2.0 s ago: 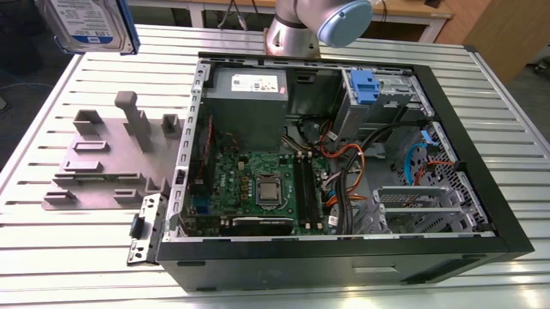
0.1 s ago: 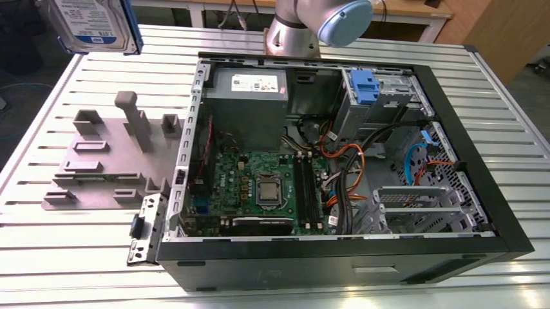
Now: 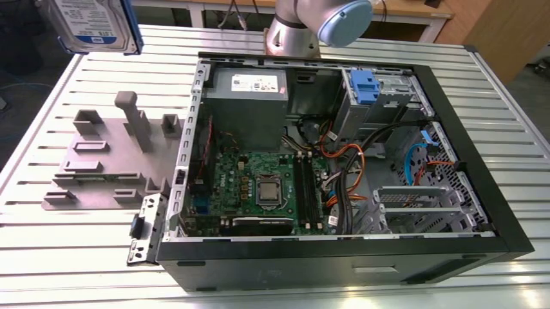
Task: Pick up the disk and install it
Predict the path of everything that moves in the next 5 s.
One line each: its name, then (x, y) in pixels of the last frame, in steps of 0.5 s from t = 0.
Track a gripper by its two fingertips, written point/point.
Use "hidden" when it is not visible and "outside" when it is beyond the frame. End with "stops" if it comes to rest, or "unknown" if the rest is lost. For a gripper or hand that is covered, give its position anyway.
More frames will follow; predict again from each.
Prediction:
hard disk in blue caddy: (91, 21) (92, 21) (93, 21) (95, 21) (98, 21) (101, 21) (104, 21) (106, 21) (107, 21) stops

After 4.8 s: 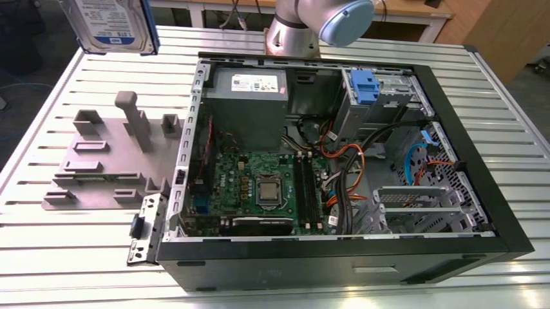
hard disk in blue caddy: (110, 21) (111, 21) (113, 21) (115, 22) (116, 22) (118, 22) (119, 22) (122, 22) (124, 22) (127, 22) (130, 22)

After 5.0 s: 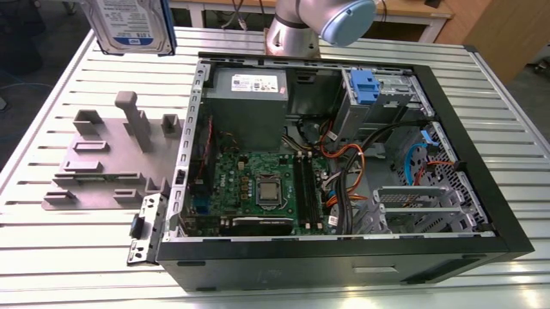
hard disk in blue caddy: (130, 22) (131, 22) (132, 22) (132, 22) (134, 22) (138, 23) (143, 23) (148, 23) (154, 23) (158, 23) (162, 23)

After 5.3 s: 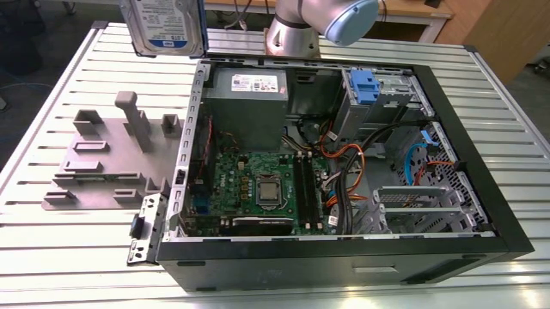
hard disk in blue caddy: (164, 23) (167, 23) (170, 23) (172, 24) (175, 24) (177, 24) (179, 24) (181, 24) stops

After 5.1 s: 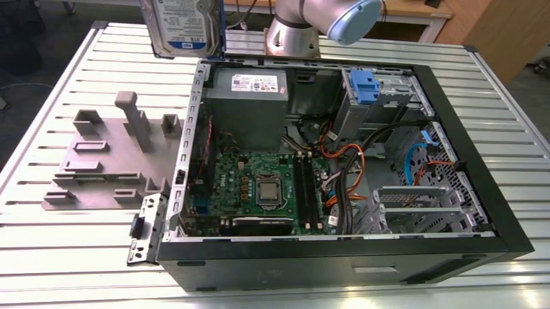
hard disk in blue caddy: (185, 24) (184, 25) (184, 27) (183, 28) (187, 28) (195, 29) (204, 29) (212, 29) (218, 29) (223, 30) (229, 30)

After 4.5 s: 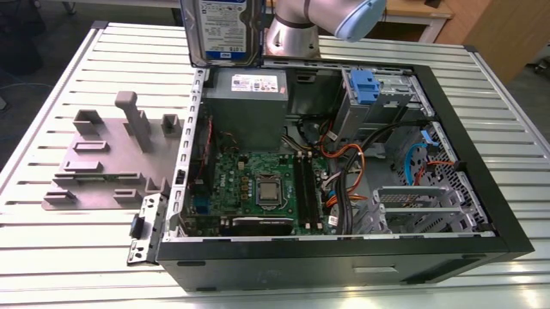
hard disk in blue caddy: (223, 30) (229, 30) (234, 30) (236, 31) (239, 31) (241, 32) (242, 33) (244, 34) (245, 36) stops
gripper: outside outside outside outside outside outside outside/(216, 1) outside/(217, 2) outside/(218, 4) stops

